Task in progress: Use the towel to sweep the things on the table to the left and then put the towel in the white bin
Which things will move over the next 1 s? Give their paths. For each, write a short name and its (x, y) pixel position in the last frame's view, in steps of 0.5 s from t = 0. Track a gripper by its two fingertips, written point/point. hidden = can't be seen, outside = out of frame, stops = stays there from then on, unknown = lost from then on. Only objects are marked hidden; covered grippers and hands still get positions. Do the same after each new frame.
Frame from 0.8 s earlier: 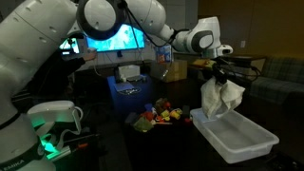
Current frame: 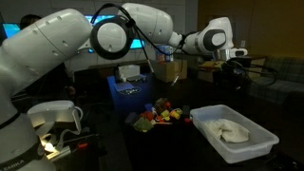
gripper: (238, 93)/(223, 90) (241, 78)/(220, 73) (245, 76)/(221, 69)

